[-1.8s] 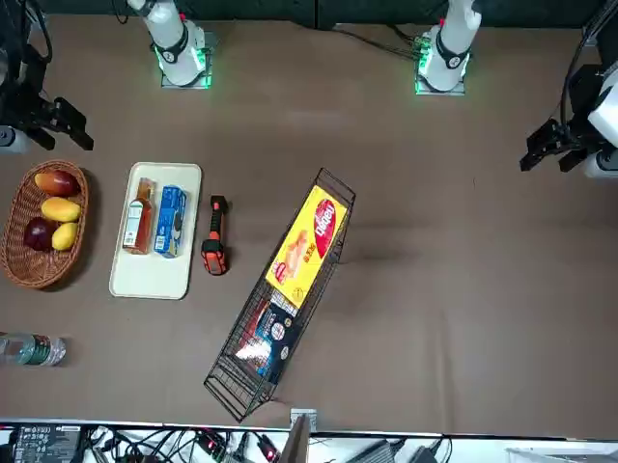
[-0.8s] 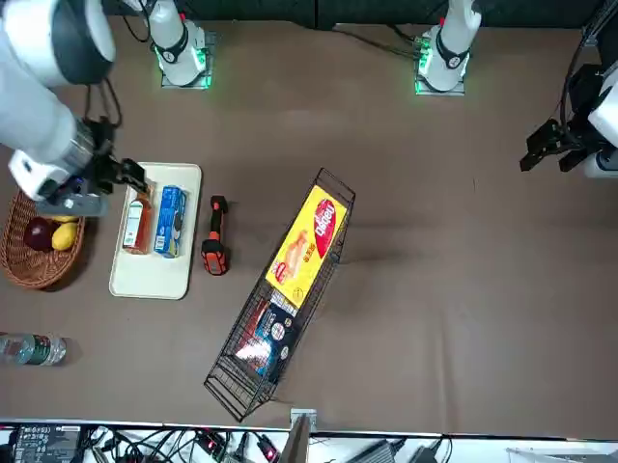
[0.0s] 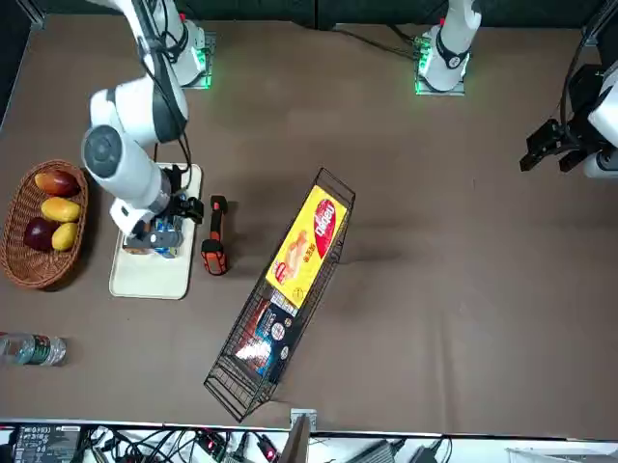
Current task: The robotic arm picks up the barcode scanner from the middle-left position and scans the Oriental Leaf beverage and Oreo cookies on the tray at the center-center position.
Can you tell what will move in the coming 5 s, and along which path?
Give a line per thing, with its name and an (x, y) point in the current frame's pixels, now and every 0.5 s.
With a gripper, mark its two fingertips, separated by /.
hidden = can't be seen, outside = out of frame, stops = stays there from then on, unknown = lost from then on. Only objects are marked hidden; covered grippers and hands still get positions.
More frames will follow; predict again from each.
orange and black barcode scanner: (214, 238) (214, 238) (214, 238) (214, 238) (214, 238) (213, 239) (209, 242) (205, 244) (175, 232) (147, 218) (148, 215)
left gripper: (202, 221)/(177, 223) (217, 226)/(194, 227) (222, 227)/(200, 228) (227, 229)/(206, 230) (227, 231)/(207, 232) (224, 233)/(207, 233) (219, 236)/(204, 235) (213, 238)/(201, 237) (185, 227)/(171, 225) (157, 213)/(144, 210) (158, 211)/(145, 208)

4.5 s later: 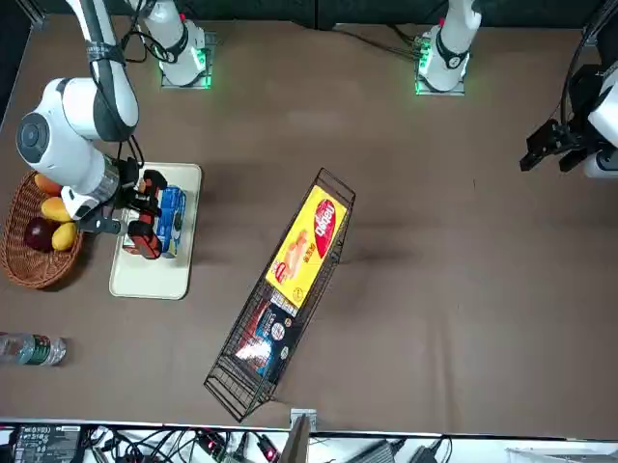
orange and black barcode scanner: (147, 218) (148, 215) (150, 213) (151, 212) (138, 210) (114, 204) (109, 203) (111, 203) (113, 205) (116, 207) (126, 211)
left gripper: (157, 213)/(144, 210) (158, 211)/(145, 208) (159, 208)/(146, 205) (160, 207)/(147, 205) (148, 205)/(134, 203) (124, 200)/(111, 197) (120, 198)/(107, 195) (121, 199)/(108, 196) (123, 201)/(110, 198) (125, 203)/(112, 200) (136, 206)/(122, 203)

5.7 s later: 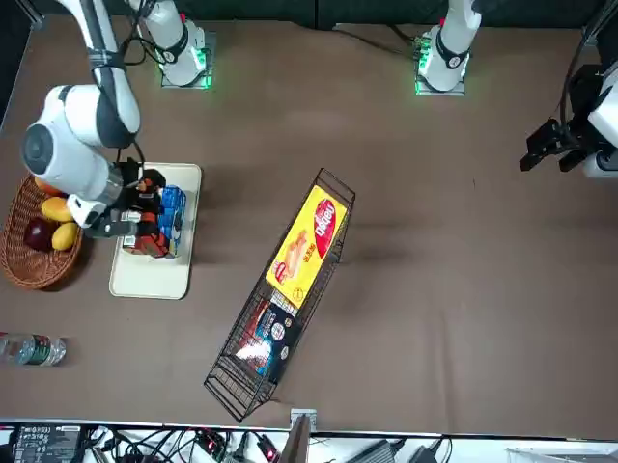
orange and black barcode scanner: (152, 217) (175, 217) (188, 219) (199, 221) (202, 224) (205, 226) (207, 229) stops
left gripper: (160, 210)/(147, 208) (184, 211)/(170, 209) (196, 213)/(183, 212) (207, 216)/(194, 214) (210, 218)/(197, 216) (212, 221)/(199, 219) (215, 223)/(202, 221) (217, 224)/(204, 222) (220, 226)/(205, 223) (221, 226)/(203, 223) (216, 222)/(192, 219)

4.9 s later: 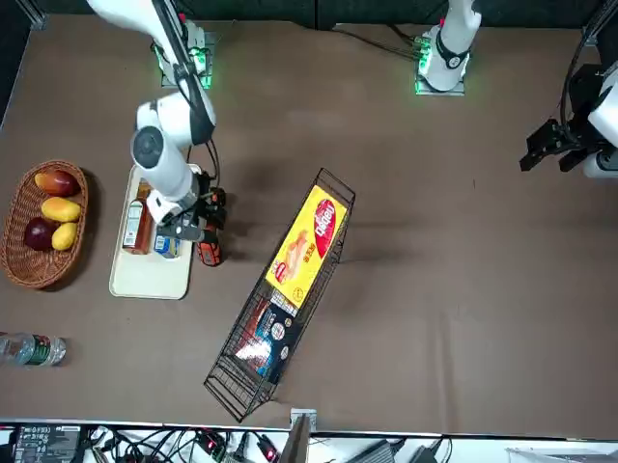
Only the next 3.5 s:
left gripper: (223, 227)/(201, 223) (179, 201)/(149, 202) (146, 184)/(110, 186) (117, 166)/(78, 166) (95, 152)/(55, 149) (88, 149)/(49, 146) (89, 152)/(50, 150) (90, 155)/(51, 154)

